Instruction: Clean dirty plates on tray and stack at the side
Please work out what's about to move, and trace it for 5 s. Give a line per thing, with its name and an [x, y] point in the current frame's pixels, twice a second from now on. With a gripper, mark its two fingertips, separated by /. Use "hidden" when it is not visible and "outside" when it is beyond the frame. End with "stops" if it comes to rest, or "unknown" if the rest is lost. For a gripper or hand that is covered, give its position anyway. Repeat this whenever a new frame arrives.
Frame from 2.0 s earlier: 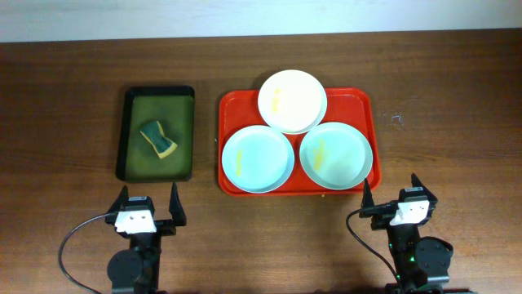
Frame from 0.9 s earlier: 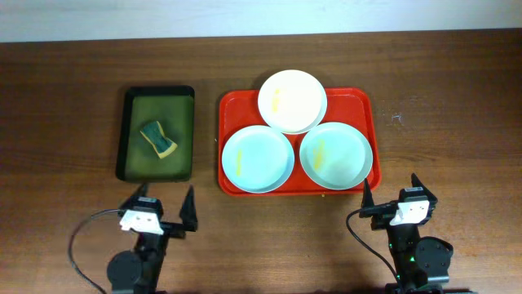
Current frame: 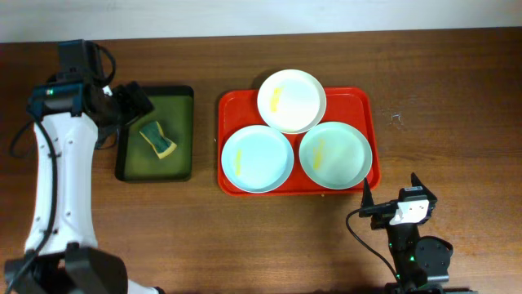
green and yellow sponge: [158, 140] [158, 140] [158, 140] [159, 141] [157, 147] [154, 147] [155, 147] [154, 150] [153, 146] [140, 124] [142, 129]
robot's left gripper: [109, 131]/[147, 107] [139, 140]/[166, 117] [139, 141]/[160, 124] [150, 133]/[151, 133] [139, 146]/[163, 129] [142, 156]/[171, 136] [151, 157]/[171, 144] [154, 162]/[174, 148] [144, 158]/[173, 137] [143, 128]/[143, 128] [150, 140]/[150, 140]

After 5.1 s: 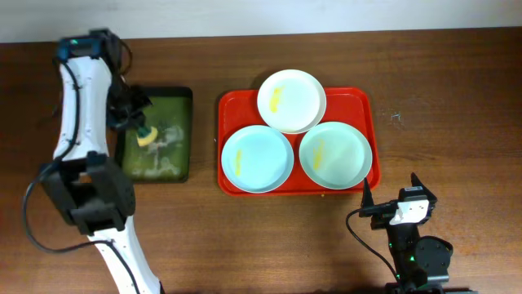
green and yellow sponge: [144, 131] [222, 142] [259, 162] [256, 160] [253, 158] stops
robot's left gripper: [145, 132]/[145, 132] [256, 141]/[256, 141] [248, 158]/[263, 156] [134, 145]/[174, 126] [134, 177]/[173, 158] [135, 178]/[174, 159] [135, 177]/[174, 159] [138, 175]/[177, 156] [144, 171]/[182, 153] [204, 146]/[216, 143] [241, 155]/[259, 152]
robot's right gripper: [366, 179]/[409, 176] [366, 179]/[409, 176] [366, 179]/[409, 176] [366, 179]/[409, 176] [343, 222]/[381, 181] [321, 150]/[338, 123] [277, 149]/[293, 149] [277, 144]/[293, 141] [283, 159]/[296, 156] [288, 158]/[293, 157] [288, 157]/[293, 156]

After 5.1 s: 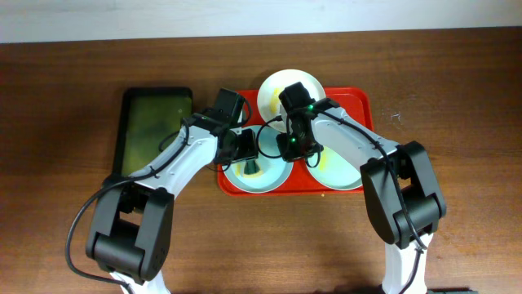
green and yellow sponge: [251, 159] [250, 162] [237, 163] [246, 161] [238, 161] [234, 164] [212, 155] [164, 157] [141, 163] stops
light blue plate: [258, 158] [258, 158] [256, 158] [255, 158] [255, 157] [255, 157] [258, 154] [267, 137] [269, 133] [308, 125] [396, 97]
robot's left gripper: [240, 155]/[258, 151] [245, 157]/[255, 156] [228, 159]/[228, 159] [250, 152]/[250, 152] [224, 155]/[224, 155] [239, 161]/[239, 161] [211, 142]/[211, 142] [133, 154]/[133, 154] stops
robot's right gripper: [288, 157]/[293, 156] [288, 156]/[293, 156] [287, 156]/[292, 155] [287, 156]/[292, 155] [287, 155]/[291, 154] [287, 155]/[291, 155] [288, 153]/[288, 153] [291, 124]/[291, 124] [280, 100]/[280, 100] [292, 116]/[292, 116] [427, 109]/[427, 109]

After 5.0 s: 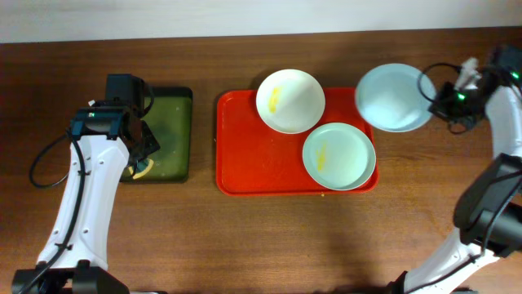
green and yellow sponge: [141, 163] [141, 163] [143, 163] [145, 163] [148, 165] [162, 161] [189, 156] [215, 151] [241, 150] [246, 153] [242, 149]
light blue plate: [396, 97] [409, 110] [407, 114] stops
white plate: [290, 101] [290, 101] [290, 101] [281, 112] [259, 139] [254, 142] [254, 145] [254, 148] stops
robot's left gripper: [130, 156]/[130, 156] [130, 156]/[130, 156] [132, 155]/[132, 155] [136, 160]/[136, 160] [137, 159]/[137, 159] [158, 153]/[158, 153] [236, 135]/[236, 135] [239, 140]/[239, 140] [246, 140]/[246, 140] [222, 155]/[222, 155] [246, 133]/[246, 133]
robot's right gripper: [427, 109]/[427, 109] [432, 115]/[442, 126] [326, 83]/[352, 88] [318, 106]/[323, 106] [281, 134]/[292, 132] [284, 136]/[284, 136] [286, 145]/[286, 145] stops

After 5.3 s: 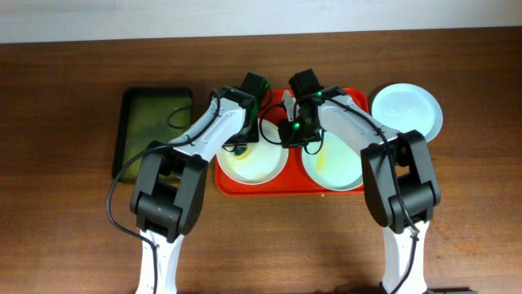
green and yellow sponge: [241, 147] [185, 135] [164, 139] [152, 147] [143, 153] [143, 153] [143, 153] [143, 153] [143, 153] [143, 153] [146, 151]
white plate: [252, 151] [253, 151] [263, 139] [276, 123] [295, 111] [345, 111] [395, 112] [405, 112] stops
pale green plate: [338, 156] [336, 156] [335, 156] [335, 156] [335, 156] [335, 156] [335, 156] [335, 156] [335, 156] [334, 156] [321, 155]
robot's left gripper: [235, 140]/[235, 140] [193, 129]/[193, 129] [130, 147]/[130, 147] [134, 149]/[134, 149] stops
robot's right gripper: [284, 145]/[284, 145] [283, 146]/[283, 146] [295, 100]/[296, 100] [301, 81]/[301, 81] [342, 98]/[342, 98] [435, 114]/[435, 115] [407, 100]/[416, 113] [357, 144]/[379, 145] [368, 157]/[376, 157] [367, 158]/[370, 158] [354, 155]/[359, 155]

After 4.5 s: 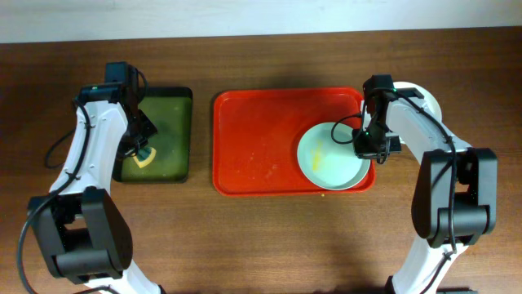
green and yellow sponge: [143, 153] [146, 151] [157, 142] [166, 147] [166, 148] [165, 149] [166, 149] [164, 152] [171, 136] [232, 133] [269, 145]
pale green plate: [334, 156] [321, 155] [303, 154] [291, 153] [288, 153] [288, 153] [288, 153] [286, 153] [283, 153] [275, 150] [275, 150]
robot's left gripper: [134, 148]/[134, 148] [136, 148]/[136, 148] [152, 139]/[152, 139] [158, 145]/[168, 140] [158, 143]/[166, 140] [152, 141]/[163, 136] [159, 141]/[159, 141] [156, 140]/[156, 140] [153, 117]/[153, 117] [231, 128]/[231, 128] [273, 142]/[273, 142]
robot's right gripper: [367, 158]/[370, 158] [354, 155]/[359, 155] [329, 151]/[337, 152] [311, 146]/[320, 148] [309, 145]/[320, 147] [307, 144]/[320, 147] [308, 145]/[320, 147] [309, 145]/[318, 146] [307, 144]/[315, 145] [307, 153]/[308, 153] [307, 152]/[307, 152]

